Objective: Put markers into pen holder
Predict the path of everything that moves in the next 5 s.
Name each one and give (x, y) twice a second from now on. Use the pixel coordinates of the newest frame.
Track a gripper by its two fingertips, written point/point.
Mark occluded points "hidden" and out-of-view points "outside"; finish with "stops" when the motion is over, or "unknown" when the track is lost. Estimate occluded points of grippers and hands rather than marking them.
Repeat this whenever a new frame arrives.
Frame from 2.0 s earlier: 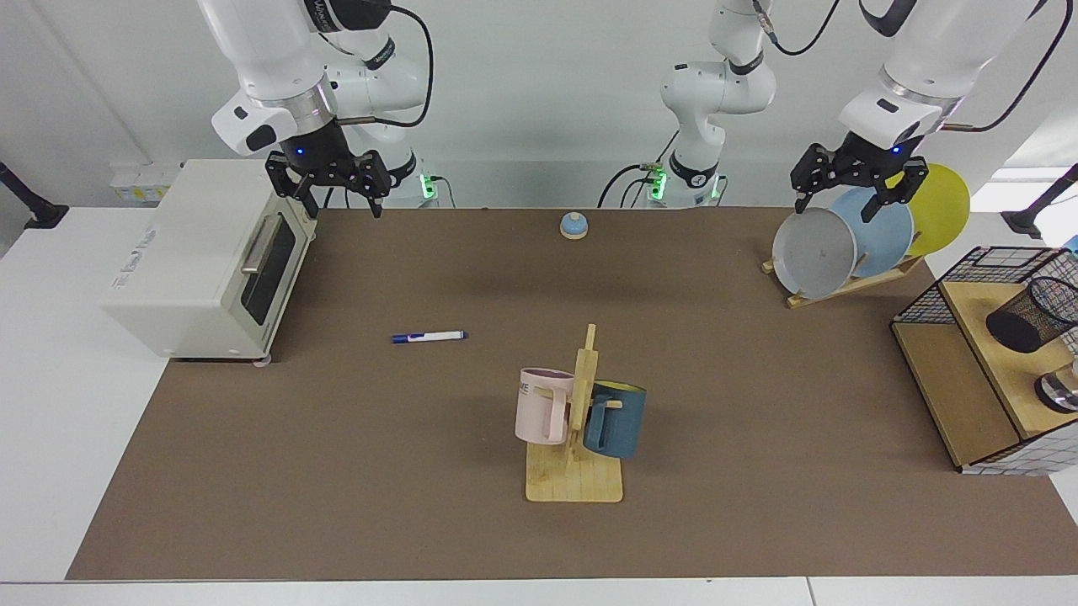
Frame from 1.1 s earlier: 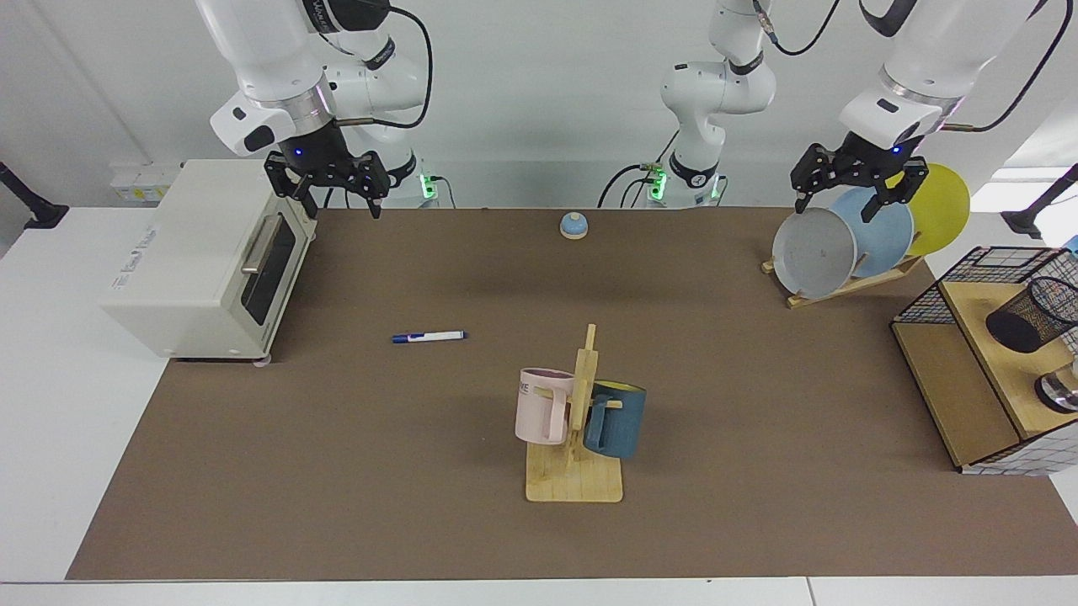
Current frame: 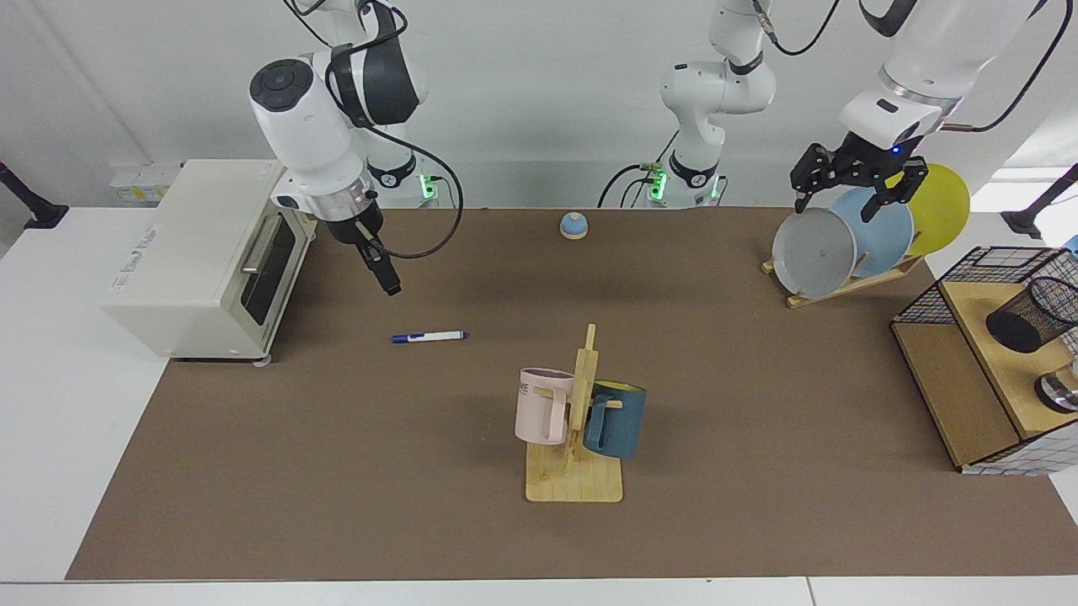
blue and white marker: (428, 337) (428, 337) (428, 337) (428, 337) (428, 337) (428, 337) (428, 337) (429, 339) (428, 338) (428, 318) (435, 273)
robot's right gripper: (378, 258)/(398, 293) (397, 287)/(403, 324) (401, 305)/(405, 340) (409, 315)/(413, 349) (416, 324)/(419, 358) (424, 326)/(428, 359) (425, 328)/(428, 357) (427, 342)/(427, 349) (427, 342)/(426, 348) (423, 324)/(423, 331) (426, 282)/(426, 288)

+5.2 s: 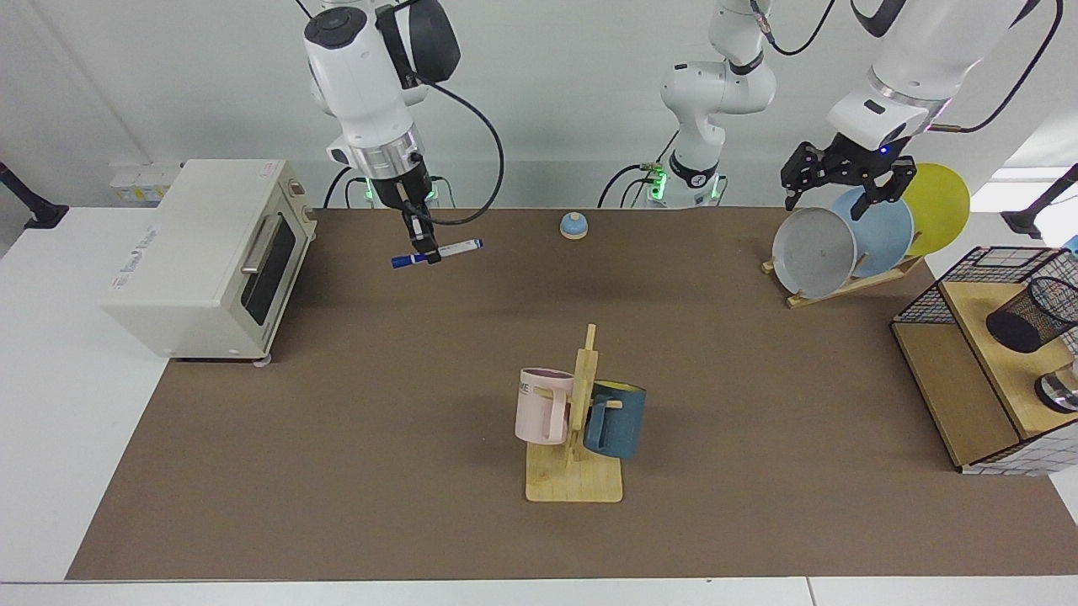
blue and white marker: (438, 253) (486, 227) (524, 219) (546, 221) stops
robot's left gripper: (790, 209)/(851, 217) (765, 206)/(826, 218) (684, 187)/(735, 220) (618, 183)/(649, 227) (564, 181)/(583, 223) (560, 188)/(578, 229) (553, 193)/(572, 228) (554, 201)/(568, 225) (560, 213)/(565, 221) stops
robot's right gripper: (436, 254)/(438, 260) (486, 230)/(489, 235) (523, 221)/(526, 226) (544, 225)/(547, 230) (544, 226)/(547, 231) (545, 223)/(549, 228) (553, 217)/(557, 222) (553, 219)/(556, 224) (552, 219)/(555, 224) stops

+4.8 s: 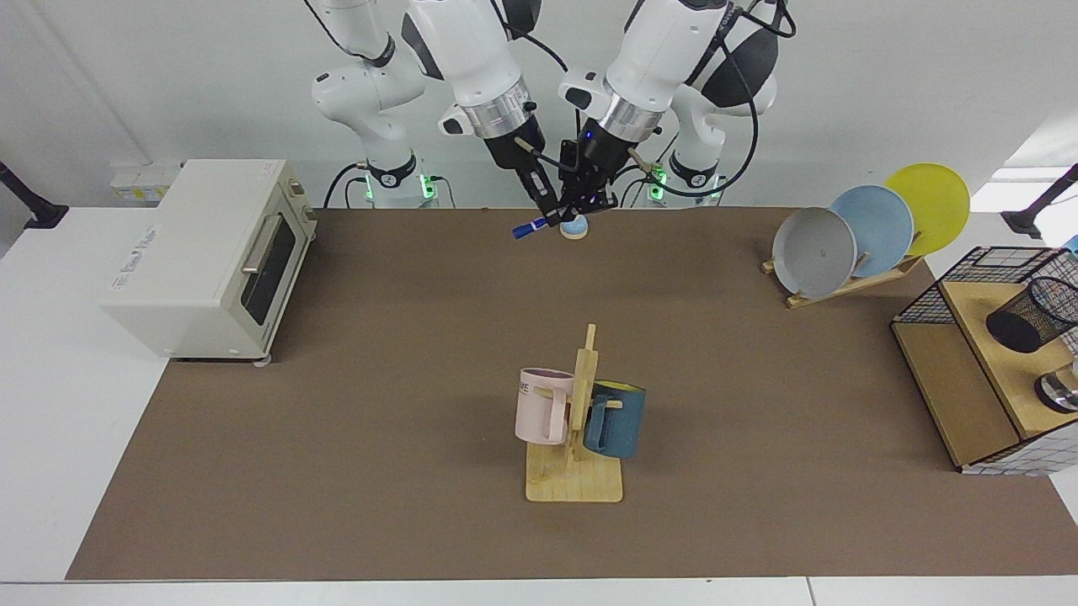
blue and white marker: (551, 219) (554, 219) (561, 219) (587, 230) (626, 239) (667, 236) (682, 234) (685, 232) stops
robot's left gripper: (561, 213)/(565, 221) (564, 213)/(569, 221) (574, 214)/(579, 222) (600, 222)/(606, 230) (641, 228)/(648, 235) (680, 222)/(688, 228) (694, 219)/(703, 225) stops
robot's right gripper: (552, 218)/(556, 224) (541, 203)/(560, 231) (505, 216)/(538, 237) (432, 233)/(476, 247) (352, 243)/(405, 248) (321, 235)/(379, 233) (289, 231)/(348, 231) stops

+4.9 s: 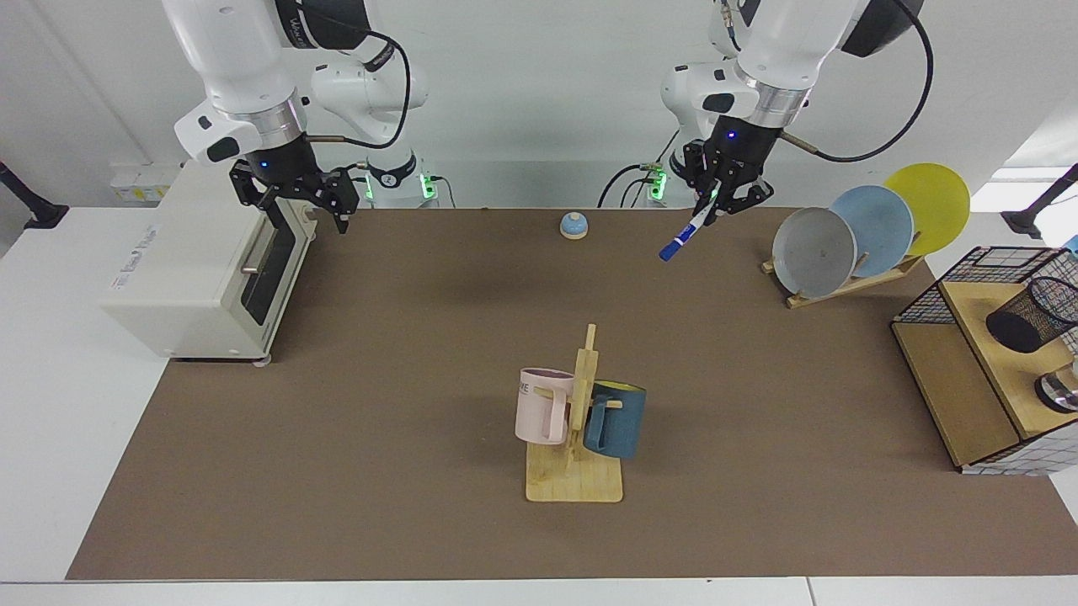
blue and white marker: (687, 232) (702, 236) (748, 240) (825, 239) (957, 228) (1041, 237) hidden hidden hidden (1073, 286) (1063, 288)
robot's left gripper: (698, 218)/(707, 224) (713, 220)/(722, 226) (735, 222)/(745, 228) (831, 224)/(842, 230) (981, 207)/(992, 213) outside outside outside outside outside outside

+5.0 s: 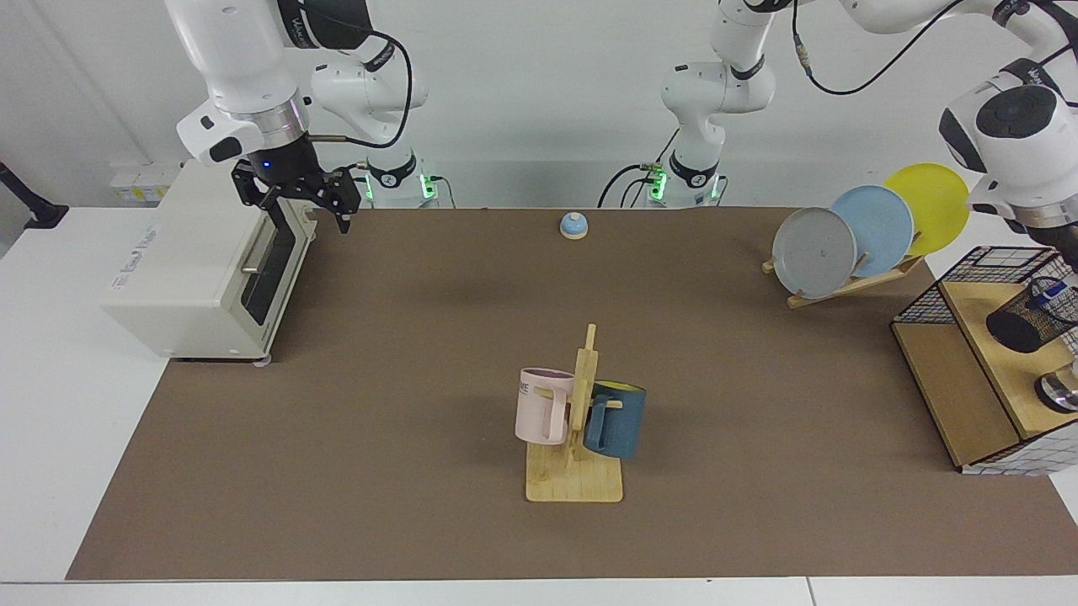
blue and white marker: (1063, 288) (1046, 302) (1041, 306) stops
robot's left gripper: outside (1068, 285)/(1073, 293) (1061, 290)/(1066, 298) (1058, 283)/(1069, 303) (1055, 266)/outside (1073, 258)/outside (1075, 233)/outside (967, 209)/(1029, 240) (837, 204)/(902, 226) (788, 203)/(849, 219) (792, 202)/(854, 214)

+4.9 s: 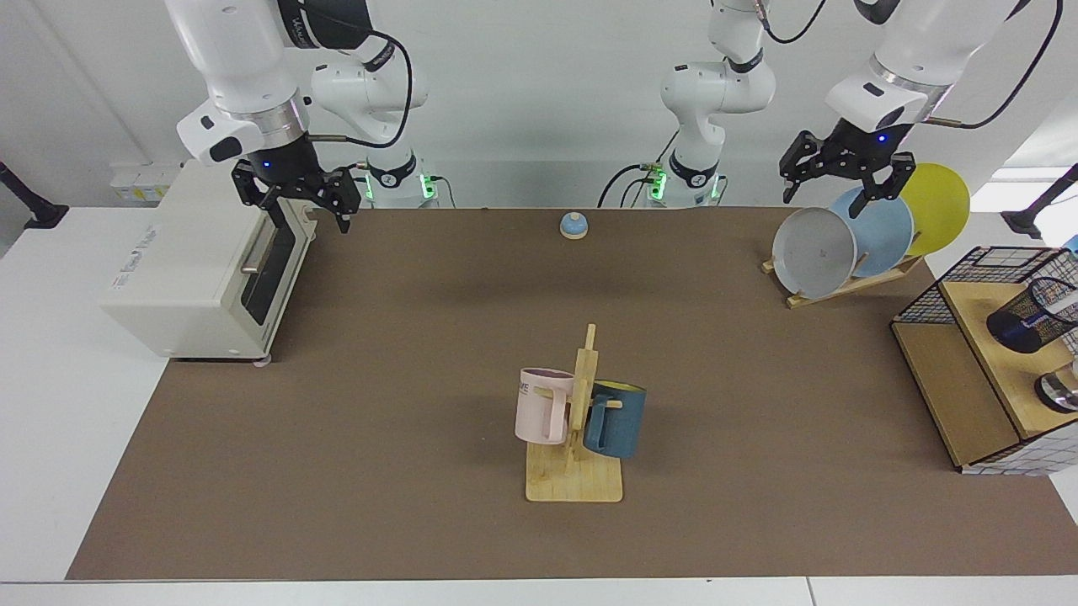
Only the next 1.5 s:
robot's left gripper: (788, 202)/(849, 215) (798, 203)/(861, 213) (805, 221)/(869, 231) (807, 221)/(870, 227)

